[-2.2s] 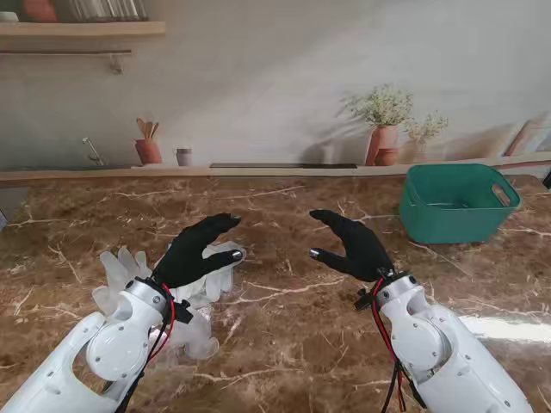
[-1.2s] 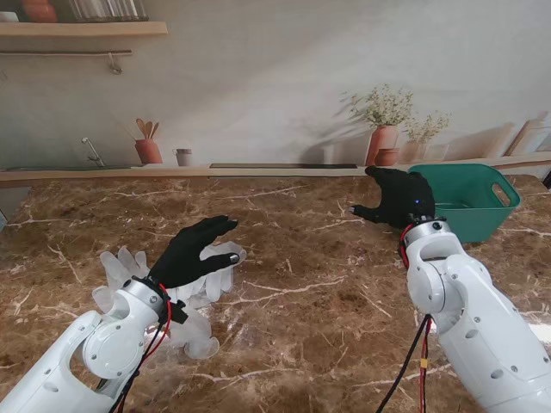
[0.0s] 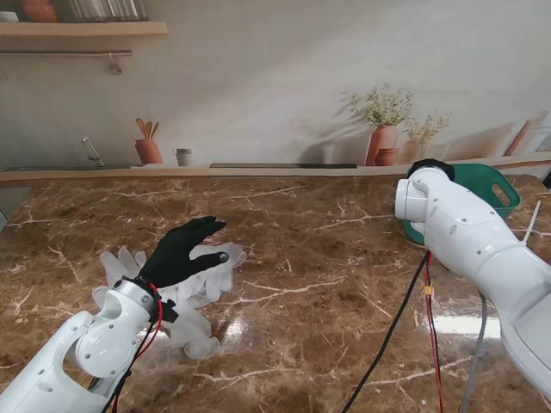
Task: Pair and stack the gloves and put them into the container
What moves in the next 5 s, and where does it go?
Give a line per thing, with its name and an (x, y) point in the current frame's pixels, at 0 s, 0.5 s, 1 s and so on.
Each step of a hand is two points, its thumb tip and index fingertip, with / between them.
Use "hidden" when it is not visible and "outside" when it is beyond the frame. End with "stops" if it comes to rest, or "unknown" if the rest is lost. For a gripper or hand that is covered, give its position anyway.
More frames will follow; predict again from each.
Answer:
green plastic basket: (457, 202) (432, 183) (367, 187) (328, 204) (314, 205) (305, 203) (300, 202) (296, 200) stops
right robot hand: (408, 194)/(413, 176) (387, 194)/(389, 176) (347, 200)/(347, 184) (314, 225)/(312, 210) (304, 230)/(301, 216) (296, 228)/(293, 213) (291, 225)/(287, 210) (286, 224)/(284, 209) (283, 227)/(281, 213) (281, 231)/(280, 210) (289, 235)/(289, 199)

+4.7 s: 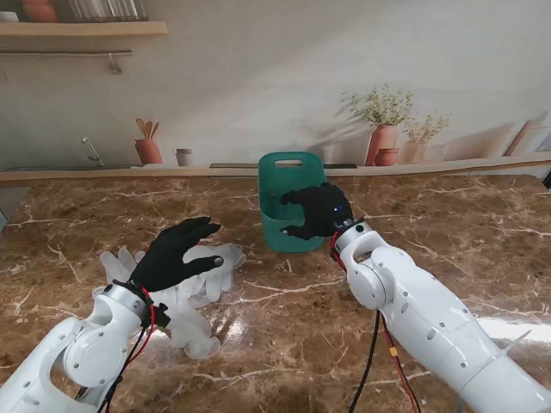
translucent white glove: (182, 322) (182, 322) (182, 322) (182, 322) (182, 322) (184, 319) (213, 303) (229, 294) (241, 292) (250, 293) (258, 300)
left robot hand: (222, 261)/(220, 226) (226, 265)/(225, 231) (227, 288)/(236, 256) (201, 336)/(222, 306) (189, 360)/(217, 330) (205, 333)/(211, 321) (228, 298)/(226, 286) (240, 280)/(235, 268) (244, 277)/(239, 264) (244, 282)/(237, 266) (249, 290)/(242, 270)
right robot hand: (282, 231)/(281, 200) (296, 244)/(296, 206) (309, 273)/(311, 238) (311, 279)/(313, 244) (306, 281)/(307, 246) (301, 281)/(302, 250) (285, 300)/(288, 259) (269, 317)/(272, 265) (259, 319)/(264, 268) (267, 292)/(271, 276) (273, 291)/(274, 277)

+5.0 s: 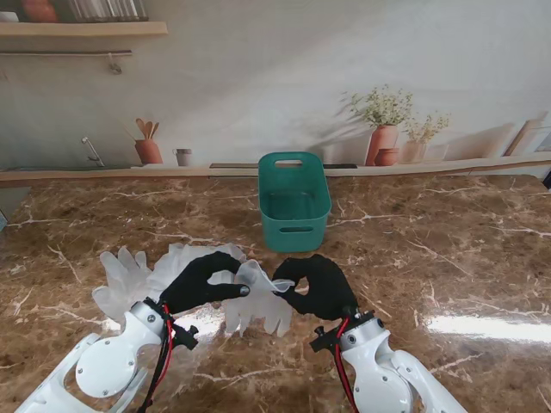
translucent white glove: (258, 300) (266, 309) (267, 343) (270, 343) (273, 338) (273, 328) (273, 323) stops
left robot hand: (249, 290)/(242, 270) (252, 298)/(246, 281) (247, 334)/(239, 318) (254, 320)/(246, 306) (259, 307)/(251, 294) (261, 298)/(258, 280) (252, 284)/(251, 264) (233, 270)/(231, 250) (214, 263)/(218, 242) (209, 265)/(216, 244) (217, 276)/(224, 255)
right robot hand: (273, 291)/(275, 277) (281, 297)/(282, 282) (283, 331)/(290, 311) (283, 310)/(290, 296) (288, 295)/(293, 283) (292, 286)/(297, 273) (297, 278)/(304, 264) (306, 273)/(314, 253) (315, 273)/(322, 250) stops

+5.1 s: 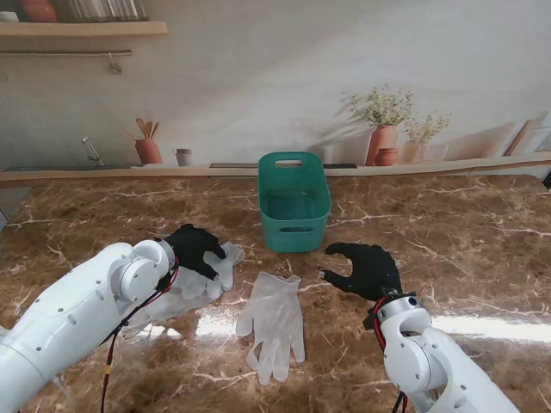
translucent white glove: (196, 268) (195, 267) (197, 260) (197, 257) (194, 256) (192, 240) (208, 239) (241, 274) (267, 297) (270, 297) (272, 299)
translucent white glove: (203, 271) (204, 272) (210, 265) (213, 264) (212, 273) (212, 284) (213, 291) stops
left robot hand: (218, 277)/(225, 256) (216, 261)/(220, 254) (217, 241)/(216, 233) (214, 233)/(210, 227) (201, 229)/(196, 222) (194, 215)/(188, 207) (212, 214)/(205, 204) (243, 241)/(239, 230) (265, 266)/(263, 255) (267, 268)/(263, 256) (265, 272)/(262, 260)
right robot hand: (319, 274)/(325, 250) (318, 275)/(323, 251) (313, 275)/(317, 252) (307, 276)/(310, 254) (300, 278)/(304, 256) (300, 278)/(303, 255) (299, 277)/(304, 242) (294, 280)/(298, 235) (293, 287)/(287, 258) (284, 288)/(289, 260) (283, 283)/(289, 262)

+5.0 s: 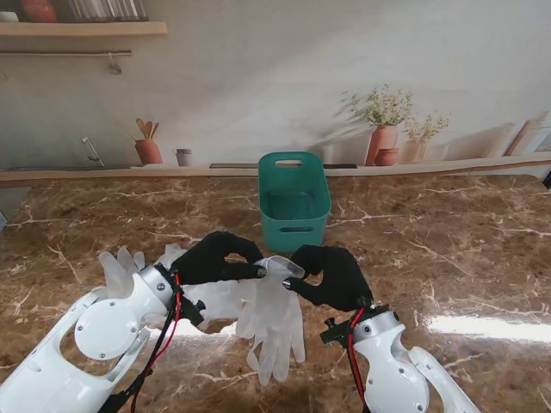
translucent white glove: (272, 299) (281, 297) (274, 297) (268, 319) (266, 348) (265, 344) (271, 330) stops
left robot hand: (265, 272)/(262, 260) (258, 294)/(268, 261) (260, 278)/(256, 256) (254, 303)/(249, 285) (246, 332)/(243, 315) (247, 321)/(242, 305) (257, 294)/(252, 280) (262, 286)/(257, 272) (260, 283)/(257, 268) (249, 279)/(253, 258) (238, 273)/(236, 246)
right robot hand: (283, 283)/(289, 262) (286, 273)/(292, 256) (286, 274)/(291, 258) (292, 301)/(297, 283) (289, 328)/(293, 310) (283, 316)/(287, 299) (284, 291)/(289, 276) (285, 285)/(290, 271) (287, 285)/(291, 270) (292, 286)/(299, 264) (277, 285)/(282, 261)

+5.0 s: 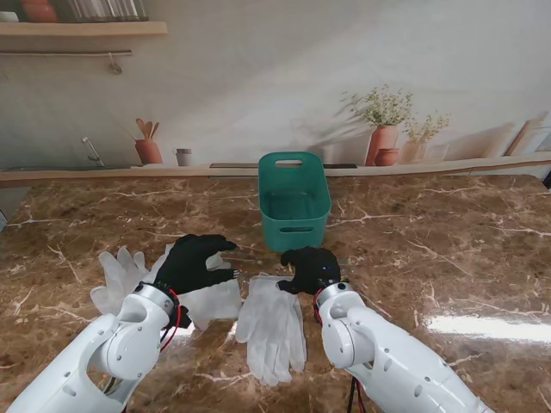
translucent white glove: (273, 322) (273, 322) (273, 329) (275, 321) (282, 309) (282, 315) (281, 319) (281, 319) stops
translucent white glove: (271, 326) (271, 326) (271, 331) (274, 322) (282, 309) (282, 315) (281, 319) (281, 319) stops
left robot hand: (238, 273)/(236, 246) (232, 274)/(229, 245) (230, 274)/(227, 248) (230, 274)/(226, 250) (229, 274)/(226, 249) (229, 274)/(226, 250) (227, 274)/(224, 250) (223, 274)/(219, 249) (217, 273)/(213, 249) stops
right robot hand: (277, 285)/(282, 261) (275, 293)/(276, 263) (271, 299)/(266, 278) (279, 284)/(274, 270) (289, 283)/(283, 269) (284, 319)/(279, 304) (276, 331)/(271, 317) (279, 315)/(258, 302) (282, 317)/(239, 299) (284, 317)/(241, 301) (286, 316)/(257, 305)

